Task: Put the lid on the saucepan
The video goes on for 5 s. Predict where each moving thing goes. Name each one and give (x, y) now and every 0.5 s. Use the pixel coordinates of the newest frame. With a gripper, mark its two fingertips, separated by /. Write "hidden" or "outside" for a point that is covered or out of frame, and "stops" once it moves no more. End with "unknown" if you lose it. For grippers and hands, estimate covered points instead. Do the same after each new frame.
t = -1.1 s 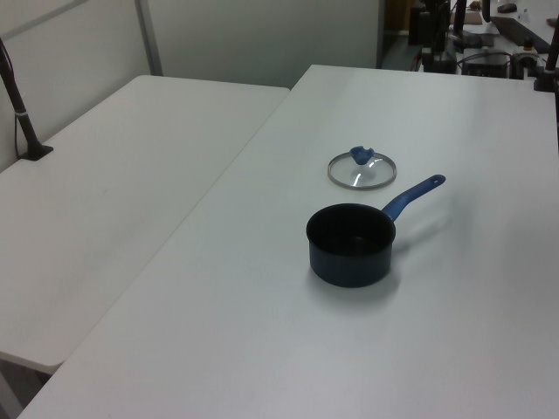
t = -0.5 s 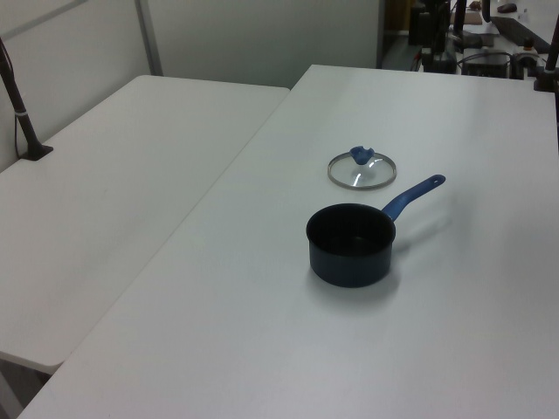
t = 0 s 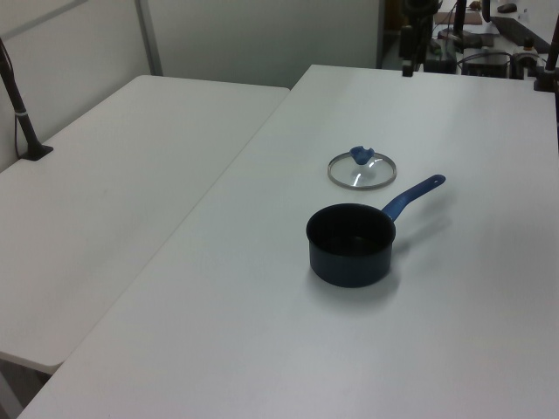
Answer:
glass lid with blue knob: (362, 168) (362, 168) (362, 168) (362, 168) (362, 168) (362, 168) (362, 167) (359, 158) (371, 128) (369, 119) (357, 147)
gripper: (421, 64)/(409, 77) (392, 110)/(379, 125) (378, 137)/(362, 153) (373, 141)/(357, 157) (372, 141)/(356, 158) (372, 143)/(355, 161) (368, 150)/(358, 161) (366, 147)/(356, 158) (376, 113)/(364, 123) (379, 95)/(367, 104) (359, 127)/(348, 140)

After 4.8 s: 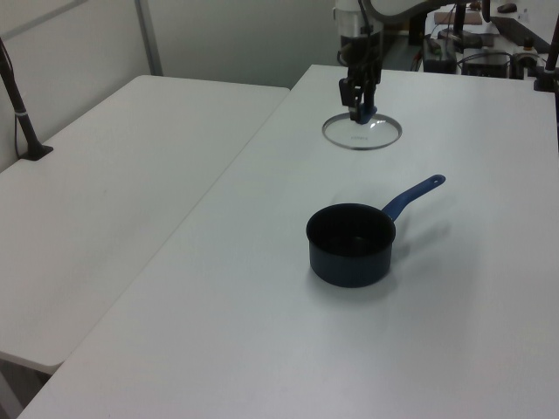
glass lid with blue knob: (362, 129) (351, 174) (348, 229) (343, 228) (341, 228) (343, 228) (347, 225) stops
gripper: (368, 110)/(356, 121) (356, 151)/(344, 166) (352, 204)/(340, 222) (346, 205)/(334, 223) (346, 205)/(334, 223) (347, 205)/(335, 222) (351, 203)/(340, 220) (357, 203)/(345, 220) (359, 182)/(339, 208) (387, 94)/(370, 113) (416, 65)/(405, 81)

